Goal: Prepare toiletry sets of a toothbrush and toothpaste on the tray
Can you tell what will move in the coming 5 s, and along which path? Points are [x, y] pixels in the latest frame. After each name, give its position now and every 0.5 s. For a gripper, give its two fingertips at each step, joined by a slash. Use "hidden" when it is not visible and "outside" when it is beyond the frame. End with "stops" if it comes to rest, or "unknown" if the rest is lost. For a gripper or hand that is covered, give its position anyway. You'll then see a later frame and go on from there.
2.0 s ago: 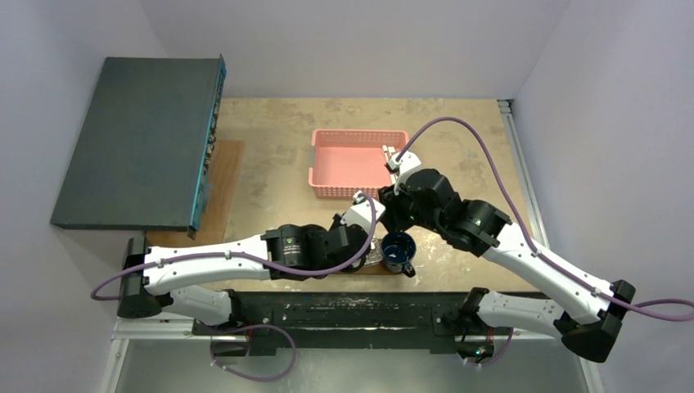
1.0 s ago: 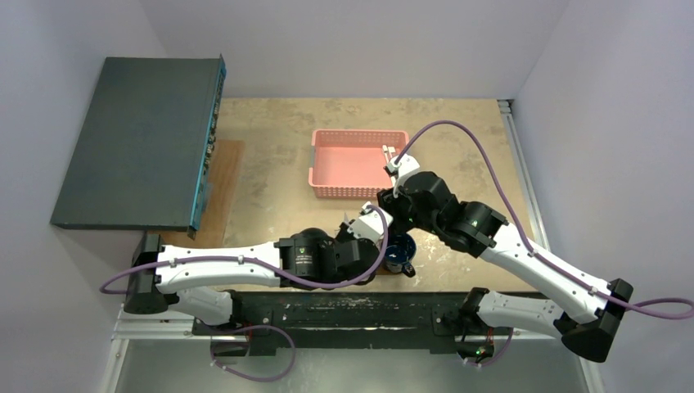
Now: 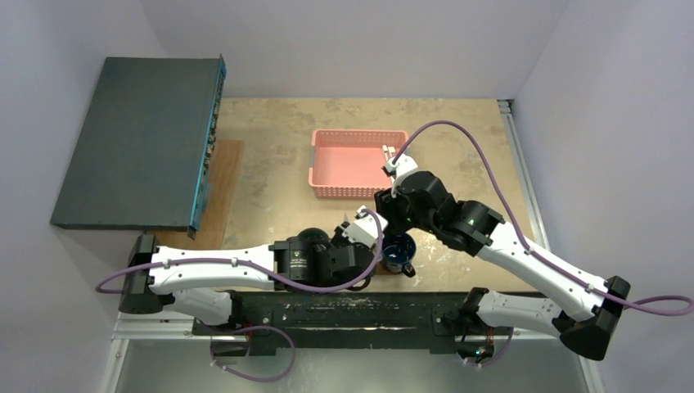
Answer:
robot's left gripper: [347, 245]/[356, 253] [339, 241]/[353, 251] [326, 230]/[346, 245] [301, 217]/[324, 231] [291, 223]/[314, 236] [285, 224]/[308, 236] [283, 226]/[307, 238] [283, 228]/[306, 240] [279, 230]/[302, 242] [276, 227]/[300, 241] [277, 224]/[302, 241]
robot's right gripper: [375, 219]/[391, 210] [377, 217]/[386, 213] [376, 209]/[376, 209] [367, 213]/[367, 213] [366, 216]/[366, 216] [369, 219]/[369, 219] [370, 223]/[370, 223] [370, 227]/[370, 227] [373, 223]/[373, 223] [369, 187]/[372, 186] [374, 161]/[380, 160]

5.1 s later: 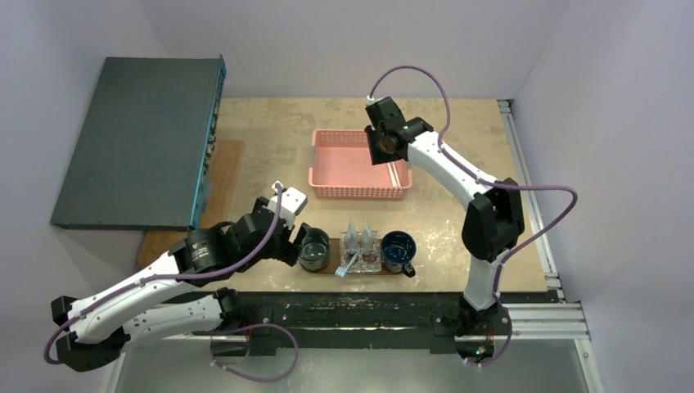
white toothbrush: [389, 166] [389, 166] [389, 166] [389, 166] [385, 166] [383, 164] [382, 153] [377, 147] [368, 150] [354, 167] [345, 174]
robot's left gripper: [277, 224]/[303, 241] [279, 224]/[306, 243] [280, 224]/[307, 242] [280, 224]/[307, 242] [280, 224]/[307, 243] [280, 224]/[307, 243] [280, 224]/[307, 242] [293, 211]/[321, 230] [314, 206]/[340, 226] [333, 202]/[349, 220] [340, 207]/[346, 225]
robot's right gripper: [376, 160]/[383, 159] [380, 163]/[389, 161] [383, 165]/[394, 163] [382, 169]/[392, 168] [385, 169]/[386, 169] [384, 169]/[384, 169] [383, 147]/[383, 147] [379, 137]/[379, 137] [367, 144]/[367, 144] [345, 168]/[345, 168] [342, 172]/[342, 172]

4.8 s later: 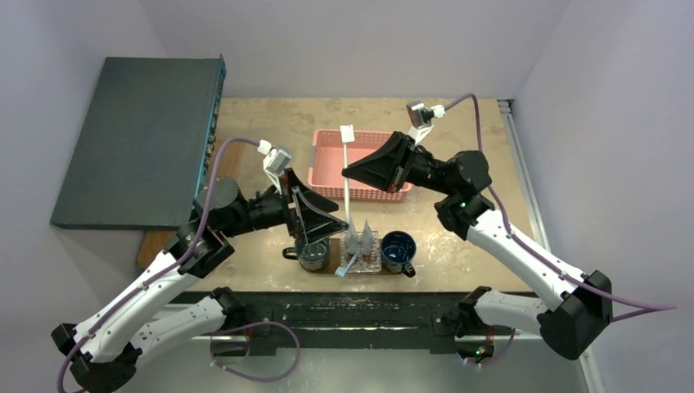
white toothbrush: [347, 174] [341, 175] [336, 177] [332, 178] [327, 193] [323, 220] [322, 244] [323, 250] stops
robot's left gripper: [337, 206]/[347, 223] [344, 212]/[345, 228] [343, 220]/[343, 227] [341, 225]/[341, 228] [330, 240]/[330, 243] [318, 264]/[318, 268] [308, 286]/[308, 290] [307, 291]/[307, 294] stops
robot's right gripper: [344, 170]/[344, 170] [337, 174]/[337, 174] [331, 172]/[331, 172] [331, 176]/[330, 174] [331, 188]/[333, 175] [339, 210]/[338, 191] [343, 230]/[339, 211] [342, 234]/[338, 218] [339, 235]/[337, 226] stops

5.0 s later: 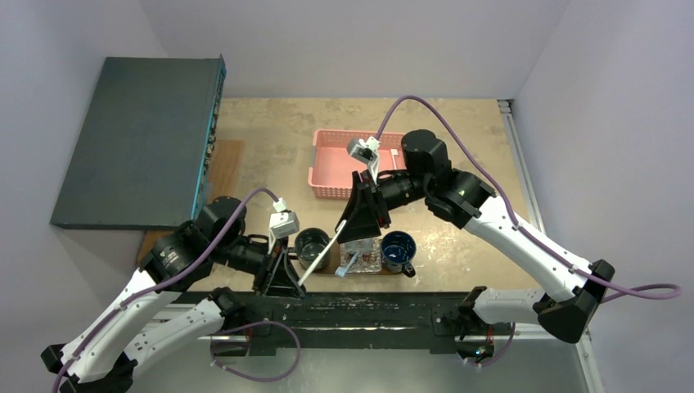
white toothbrush: [322, 252] [322, 252] [325, 251] [335, 251] [360, 236] [377, 239] [380, 241] [376, 242] [373, 246] stops
robot's left gripper: [305, 292]/[305, 295] [305, 291]/[305, 295] [306, 283]/[307, 296] [305, 259]/[313, 286] [302, 246]/[317, 271] [296, 239]/[315, 263] [291, 238]/[313, 261] stops
robot's right gripper: [337, 238]/[336, 230] [336, 237]/[335, 234] [338, 239]/[337, 237] [351, 240]/[351, 238] [376, 222]/[377, 219] [396, 225]/[399, 223] [386, 230]/[389, 228] [381, 231]/[384, 229] [376, 237]/[379, 235] stops

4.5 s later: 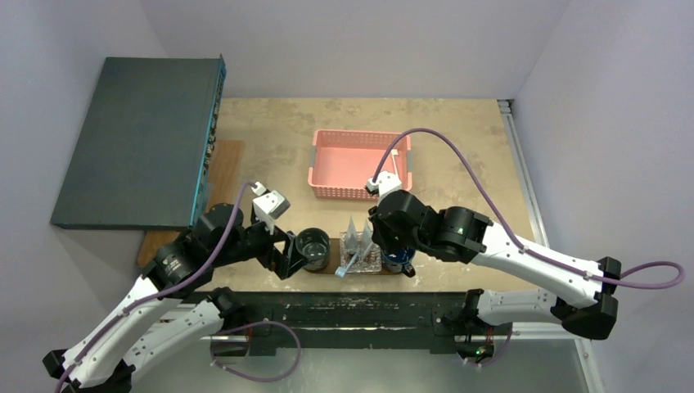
robot's left gripper: [288, 236]/[311, 259] [288, 235]/[311, 257] [288, 235]/[311, 257] [288, 235]/[312, 257] [289, 235]/[312, 257] [289, 235]/[312, 257] [289, 235]/[312, 257] [288, 234]/[312, 255] [280, 216]/[309, 235] [262, 186]/[296, 201] [233, 164]/[271, 168]
robot's right gripper: [376, 236]/[378, 234] [377, 240]/[380, 238] [375, 242]/[378, 240] [375, 247]/[378, 245] [375, 251]/[378, 249] [373, 253]/[378, 251] [377, 256]/[384, 252] [378, 244]/[390, 238] [382, 208]/[400, 202] [400, 158]/[419, 153] [430, 133]/[453, 132]

